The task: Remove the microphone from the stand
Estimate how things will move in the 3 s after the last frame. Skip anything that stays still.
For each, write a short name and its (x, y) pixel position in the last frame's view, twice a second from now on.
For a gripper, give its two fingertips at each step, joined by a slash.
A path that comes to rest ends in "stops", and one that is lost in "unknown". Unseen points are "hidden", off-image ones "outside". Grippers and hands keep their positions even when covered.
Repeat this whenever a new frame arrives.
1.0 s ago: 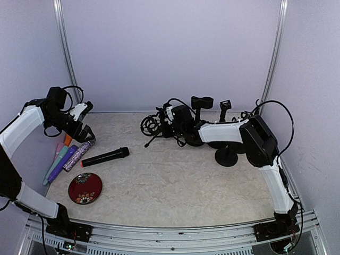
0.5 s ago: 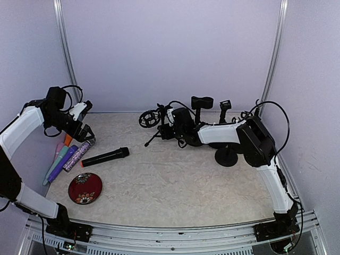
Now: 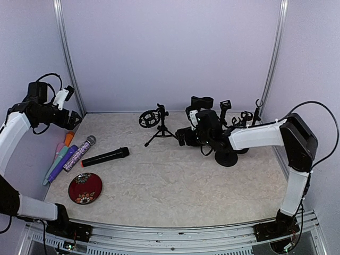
robot's left gripper: (66, 113)/(81, 120) (73, 125)/(88, 131) (83, 141)/(97, 147) (85, 142)/(100, 147) (83, 135)/(99, 139) (80, 136)/(97, 139) unknown
robot's right gripper: (176, 135)/(194, 130) (203, 133)/(223, 127) (232, 146)/(252, 144) (251, 138)/(270, 138) (257, 139)/(276, 140) (253, 140)/(271, 138) unknown

